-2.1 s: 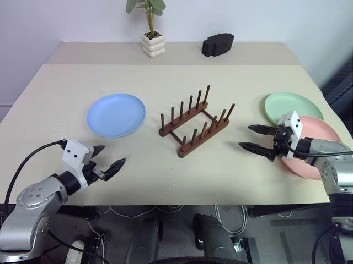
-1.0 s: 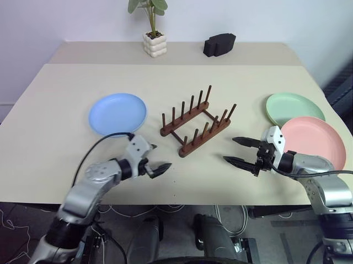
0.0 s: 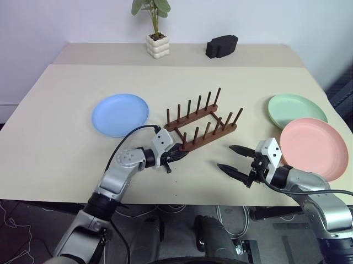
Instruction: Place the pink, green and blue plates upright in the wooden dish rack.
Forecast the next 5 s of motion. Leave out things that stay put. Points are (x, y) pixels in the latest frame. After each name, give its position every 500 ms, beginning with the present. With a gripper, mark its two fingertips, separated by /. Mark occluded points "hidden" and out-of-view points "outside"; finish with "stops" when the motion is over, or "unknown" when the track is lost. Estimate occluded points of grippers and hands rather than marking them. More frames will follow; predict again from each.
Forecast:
wooden dish rack: (202, 124) (216, 128) (216, 128) (218, 129) (216, 127) (212, 118) (210, 113) (213, 114) stops
pink plate: (314, 149) (313, 149) (312, 148) (314, 149) (312, 148) (311, 147) (309, 147) (312, 149) (314, 150) (315, 125) (318, 84)
left gripper: (186, 145)/(189, 152) (190, 142)/(192, 151) (183, 133)/(187, 155) (183, 158)/(183, 161) (199, 152)/(200, 155) (192, 140)/(194, 141) (187, 135)/(188, 137) (190, 148)/(190, 149) (214, 160)/(214, 162) (219, 163)/(220, 165) (218, 161)/(219, 163)
right gripper: (229, 146)/(217, 164) (231, 159)/(218, 177) (231, 159)/(218, 177) (238, 156)/(237, 157) (242, 146)/(240, 147) (239, 135)/(238, 136) (238, 132)/(235, 135) (264, 131)/(252, 143) (288, 151)/(269, 160) (292, 145)/(278, 148) (294, 110)/(284, 113)

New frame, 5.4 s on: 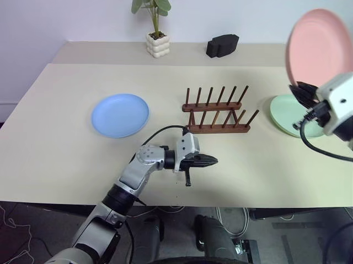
wooden dish rack: (216, 114) (215, 113) (215, 113) (215, 113) (215, 113) (215, 113) (213, 113) (210, 113) stops
pink plate: (320, 52) (261, 50) (258, 54) (259, 63) (256, 78) (253, 92) (249, 92) (244, 91) stops
green plate: (299, 116) (299, 115) (299, 115) (299, 115) (299, 115) (299, 115) (296, 113) (293, 111) (309, 92) (306, 27) (237, 37)
blue plate: (120, 116) (119, 116) (119, 116) (119, 116) (119, 116) (119, 116) (117, 116) stops
left gripper: (217, 160)/(218, 162) (200, 146)/(200, 147) (196, 144)/(197, 146) (196, 144)/(197, 146) (196, 145)/(197, 147) (196, 146)/(196, 147) (196, 147)/(197, 149) stops
right gripper: (296, 82)/(289, 85) (266, 62)/(261, 64) (268, 59)/(268, 61) (269, 65)/(269, 68) (279, 60)/(277, 61) (289, 55)/(285, 54) (309, 92)/(292, 99) (283, 119)/(270, 128) (289, 102)/(285, 105) (295, 40)/(289, 42) (243, 35)/(239, 36)

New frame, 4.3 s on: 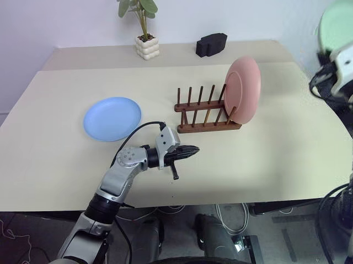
green plate: (346, 30) (245, 22) (224, 59) (219, 78) (218, 91) (218, 91) (216, 91) (218, 91) stops
blue plate: (112, 119) (115, 118) (113, 118) (113, 118) (113, 118) (112, 118) (110, 119) (112, 118) (122, 102) (145, 67) (168, 45)
left gripper: (199, 147)/(199, 150) (198, 148)/(199, 150) (198, 147)/(198, 149) (197, 147)/(197, 149) (196, 146)/(197, 148) (182, 133)/(187, 138) (138, 107)/(153, 114) (100, 120)/(112, 120) (95, 106)/(99, 103) (111, 56)/(115, 54) (128, 24)/(132, 23)
right gripper: (323, 51)/(317, 53) (252, 24)/(247, 25) (229, 52)/(227, 53) (224, 61)/(222, 62) (223, 63)/(220, 63) (226, 45)/(213, 58) (210, 57)/(192, 87) (193, 79)/(180, 112) (182, 84)/(172, 118) (171, 76)/(163, 110) (166, 71)/(160, 104)

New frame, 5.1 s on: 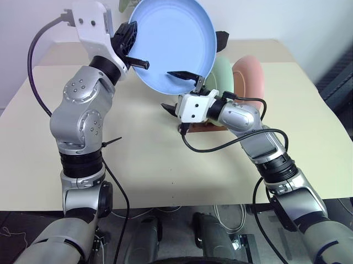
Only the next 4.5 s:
blue plate: (172, 45) (171, 47) (167, 38) (174, 48) (182, 68) (187, 80) (190, 90) (193, 88) (194, 90) (194, 92)
left gripper: (132, 23)/(136, 21) (131, 21)/(138, 21) (59, 29)/(88, 24) (110, 86)/(134, 96) (147, 115)/(164, 133) (154, 120)/(170, 138) (154, 121)/(170, 139) (158, 122)/(174, 141) (163, 124)/(178, 142) (163, 124)/(178, 142)
right gripper: (167, 72)/(161, 104) (163, 87)/(163, 92) (159, 71)/(155, 76) (170, 58)/(166, 60) (180, 65)/(177, 66) (183, 66)/(180, 67) (184, 65)/(179, 65) (214, 37)/(198, 42) (256, 27)/(233, 36) (298, 36)/(274, 46)

